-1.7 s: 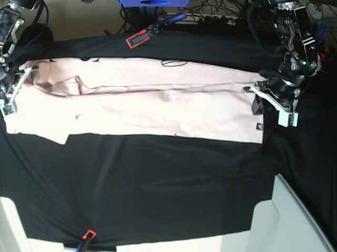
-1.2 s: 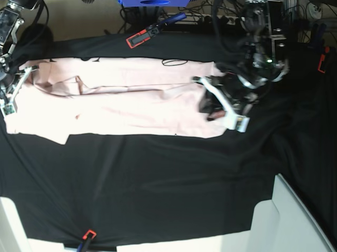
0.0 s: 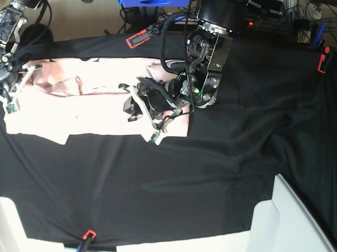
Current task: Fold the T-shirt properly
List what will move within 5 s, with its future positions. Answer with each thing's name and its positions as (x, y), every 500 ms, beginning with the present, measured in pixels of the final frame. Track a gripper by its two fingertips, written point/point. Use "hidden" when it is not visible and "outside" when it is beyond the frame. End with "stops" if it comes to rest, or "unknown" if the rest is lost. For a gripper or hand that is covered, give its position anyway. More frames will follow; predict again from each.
robot's left gripper: (128, 106)/(126, 105) (115, 108)/(104, 101) (117, 125)/(104, 115) (236, 121)/(236, 121) (275, 102)/(275, 102) (277, 95)/(277, 95) (276, 94)/(276, 94) stops
robot's right gripper: (19, 88)/(19, 88) (22, 87)/(22, 87) (23, 87)/(23, 87) (51, 94)/(51, 95) (99, 120)/(99, 120) (138, 92)/(126, 118) (147, 98)/(132, 123) (140, 97)/(130, 113) (128, 107)/(118, 120) (118, 122)/(118, 123) (107, 130)/(106, 132)

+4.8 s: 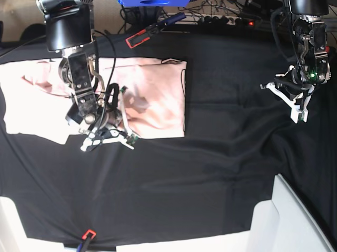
robot's left gripper: (275, 94)/(275, 94) (275, 93)/(275, 93) (276, 94)/(276, 94) (276, 94)/(276, 94) (288, 94)/(288, 94) (301, 85)/(301, 85) (301, 85)/(301, 85) (300, 85)/(300, 85) (297, 85)/(297, 85) (297, 86)/(297, 86) (225, 105)/(225, 105)
robot's right gripper: (113, 122)/(112, 123) (101, 117)/(85, 136) (100, 95)/(78, 109) (99, 79)/(76, 90) (113, 69)/(98, 77) (116, 73)/(101, 81) (103, 73)/(102, 74) (94, 66)/(93, 66) (105, 62)/(100, 64) (100, 77)/(85, 85) (89, 101)/(88, 101)

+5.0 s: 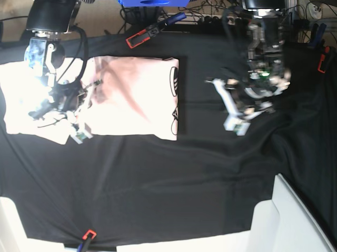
pale pink T-shirt with black lettering: (90, 98) (90, 98) (90, 98) (89, 98) (89, 98) (89, 98) (88, 98) (88, 98) (88, 98) (87, 98) (102, 98)
robot's left gripper: (225, 105)/(225, 105) (188, 102)/(188, 102) (262, 86)/(262, 86) (275, 81)/(275, 81) (274, 81)/(273, 81) (262, 80)/(262, 80) (231, 96)/(206, 85) (196, 100)/(173, 91) (174, 95)/(153, 89) (155, 89)/(140, 82) (161, 84)/(159, 83)
robot's right gripper: (89, 101)/(88, 101) (129, 102)/(129, 102) (128, 113)/(128, 114) (109, 115)/(109, 115) (99, 124)/(99, 124) (89, 155)/(89, 155) (64, 115)/(64, 115) (67, 98)/(66, 98) (62, 94)/(61, 94) stops

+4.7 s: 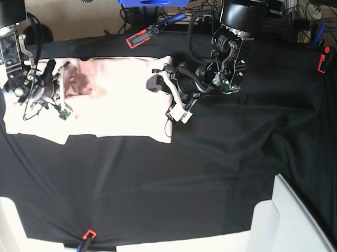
pale pink T-shirt with black lettering: (87, 98) (112, 99) (135, 96) (154, 96) (154, 96) (155, 96) (155, 96) (155, 96) (155, 96) (156, 95) (140, 95)
robot's left gripper: (152, 84)/(149, 83) (185, 87)/(183, 86) (207, 82)/(205, 81) (237, 88)/(224, 85) (270, 96)/(253, 97) (304, 96)/(293, 98) (320, 95)/(320, 95) (330, 94)/(330, 94) stops
robot's right gripper: (61, 93)/(61, 93) (50, 101)/(49, 102) (55, 97)/(48, 101) (39, 97)/(24, 102) (58, 100)/(37, 105) (72, 93)/(53, 96) (70, 100)/(52, 99) (78, 95)/(62, 93) (91, 90)/(75, 89) (100, 83)/(91, 83) (90, 79)/(88, 79)

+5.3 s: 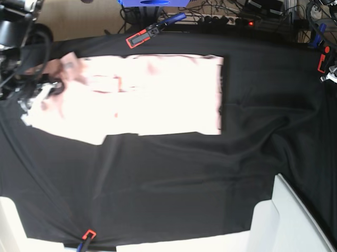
pale pink T-shirt with black lettering: (126, 96) (90, 102) (101, 102) (108, 102) (110, 101) (123, 98) (132, 96) (135, 96) (136, 96) (140, 96) (139, 96)
robot's left gripper: (329, 92)/(328, 92) (329, 92)/(328, 92) (327, 91)/(327, 91) (328, 83)/(327, 83) (325, 82)/(325, 82) (325, 82)/(325, 82) (324, 82)/(324, 82) (324, 80)/(324, 80) (323, 81)/(323, 81) (323, 81)/(323, 81) (319, 77)/(319, 77)
robot's right gripper: (60, 87)/(59, 87) (19, 105)/(18, 105) (54, 121)/(52, 121) (50, 119)/(48, 119) (52, 114)/(50, 113) (110, 90)/(108, 90) (143, 70)/(140, 71) (141, 77)/(139, 78) (158, 90)/(156, 91) (195, 81)/(162, 93) (151, 113)/(125, 114)

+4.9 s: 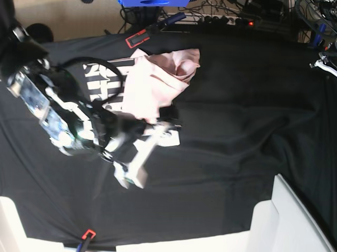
pale pink T-shirt with black lettering: (138, 97) (140, 94) (140, 94) (140, 94) (144, 95) (147, 95) stops
robot's left gripper: (319, 75)/(319, 75) (320, 81)/(320, 81) (322, 80)/(322, 80) (322, 80)/(322, 80) (322, 80)/(322, 80) (322, 80)/(322, 80) (322, 81)/(322, 81) (309, 79)/(309, 79) (260, 87)/(246, 87) (216, 95)/(205, 96) (194, 90)/(183, 92)
robot's right gripper: (167, 125)/(131, 129) (131, 80)/(130, 80) (122, 69)/(121, 69) (125, 71)/(125, 71) (147, 92)/(147, 92) (165, 114)/(165, 114) (158, 133)/(157, 133) (130, 100)/(129, 100) (108, 94)/(107, 94) (100, 92)/(100, 92) (100, 89)/(100, 89)

